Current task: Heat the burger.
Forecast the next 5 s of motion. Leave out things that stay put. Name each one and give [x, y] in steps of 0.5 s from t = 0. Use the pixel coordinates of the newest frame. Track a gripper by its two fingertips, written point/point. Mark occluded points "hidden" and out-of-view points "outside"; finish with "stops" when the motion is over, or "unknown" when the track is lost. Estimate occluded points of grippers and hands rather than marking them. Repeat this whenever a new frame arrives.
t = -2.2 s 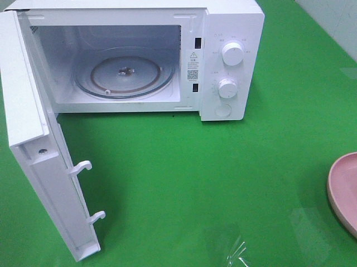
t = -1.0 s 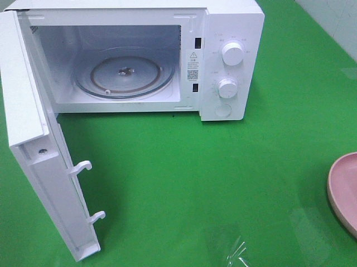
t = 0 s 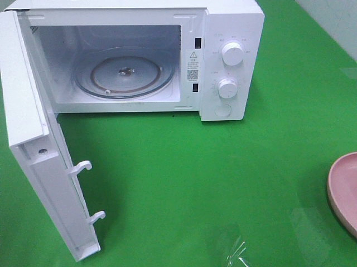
white microwave door: [42, 133] [42, 133] [42, 133] [42, 133] [57, 124] [95, 99] [108, 74] [109, 70] stops
black robot gripper: outside outside outside outside outside [65, 80]/[60, 106] [96, 68]/[94, 91] [111, 64]/[112, 84] [132, 54]/[136, 71] [159, 51]/[165, 70] [186, 50]/[194, 72]

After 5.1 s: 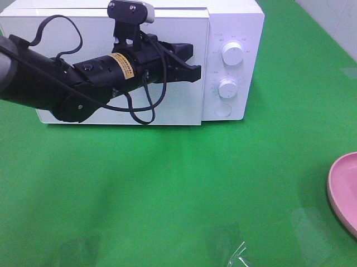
black robot gripper: [192, 50]/[200, 73] [198, 42]/[208, 65] [169, 64]/[183, 80] [116, 86]/[115, 109] [21, 74]/[25, 89] outside outside outside outside outside outside

